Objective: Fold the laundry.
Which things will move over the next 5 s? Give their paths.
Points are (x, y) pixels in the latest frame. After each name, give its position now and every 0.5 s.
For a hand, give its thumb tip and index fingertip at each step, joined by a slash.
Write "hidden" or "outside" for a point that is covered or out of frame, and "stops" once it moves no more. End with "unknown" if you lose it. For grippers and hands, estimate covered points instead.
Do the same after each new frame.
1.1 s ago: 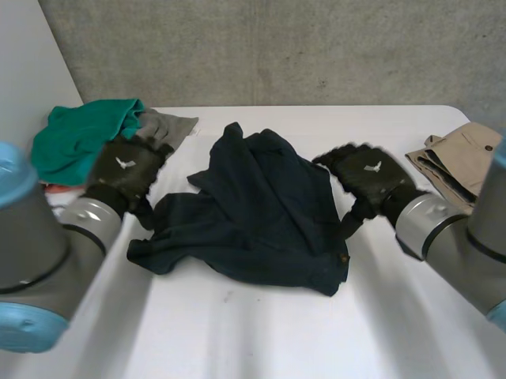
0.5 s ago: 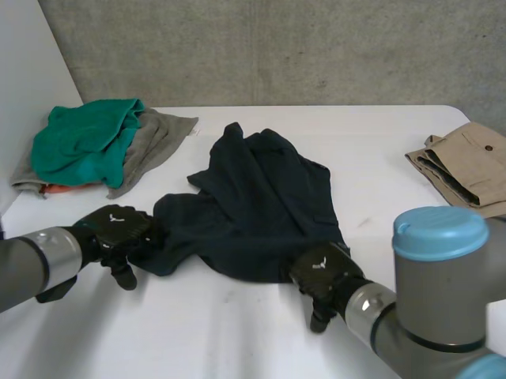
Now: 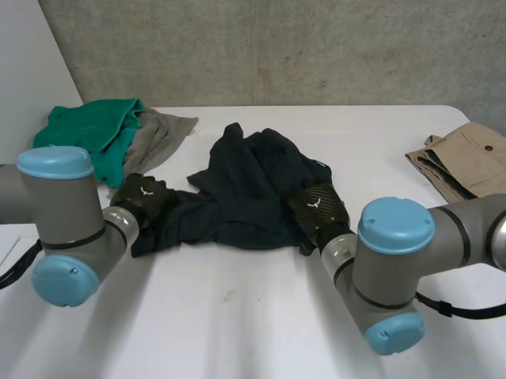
dark navy shorts: (247, 199) (243, 155) (260, 108) (259, 141) (263, 187) (265, 188) (267, 188) (274, 188) (263, 99) (269, 168) (290, 239)
left robot hand: (162, 225)/(176, 201) (135, 144)/(141, 117) (123, 32)/(131, 11) (168, 134)/(180, 110) (169, 236)/(186, 198) (153, 251)/(174, 209) (139, 250)/(166, 216) (123, 220)/(152, 190) (123, 60)/(133, 44) (160, 189)/(183, 151) (165, 307)/(209, 243)
right robot hand: (305, 251)/(288, 212) (347, 141)/(329, 110) (374, 32)/(359, 10) (351, 139)/(331, 118) (351, 245)/(336, 211) (360, 245)/(346, 206) (373, 232)/(352, 196) (406, 199)/(378, 174) (404, 57)/(393, 38) (386, 176)/(366, 142) (413, 276)/(376, 239)

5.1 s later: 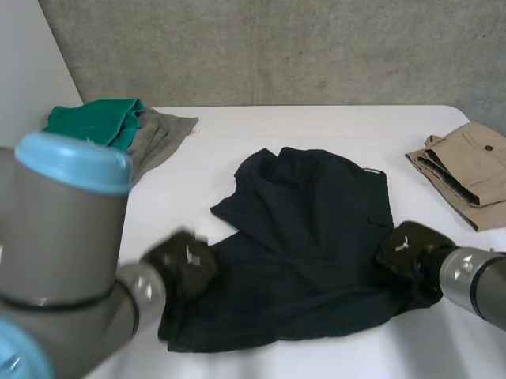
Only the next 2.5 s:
dark navy shorts: (295, 257) (295, 251) (295, 246) (292, 244) (289, 242) (287, 240)
left robot hand: (166, 336)/(215, 265) (195, 255)/(230, 201) (219, 224)/(240, 191) (211, 252)/(236, 214) (204, 280)/(232, 236) (198, 302)/(229, 254)
right robot hand: (419, 300)/(378, 262) (410, 270)/(375, 237) (403, 257)/(372, 226) (405, 254)/(372, 219) (406, 251)/(371, 212) (407, 249)/(370, 207)

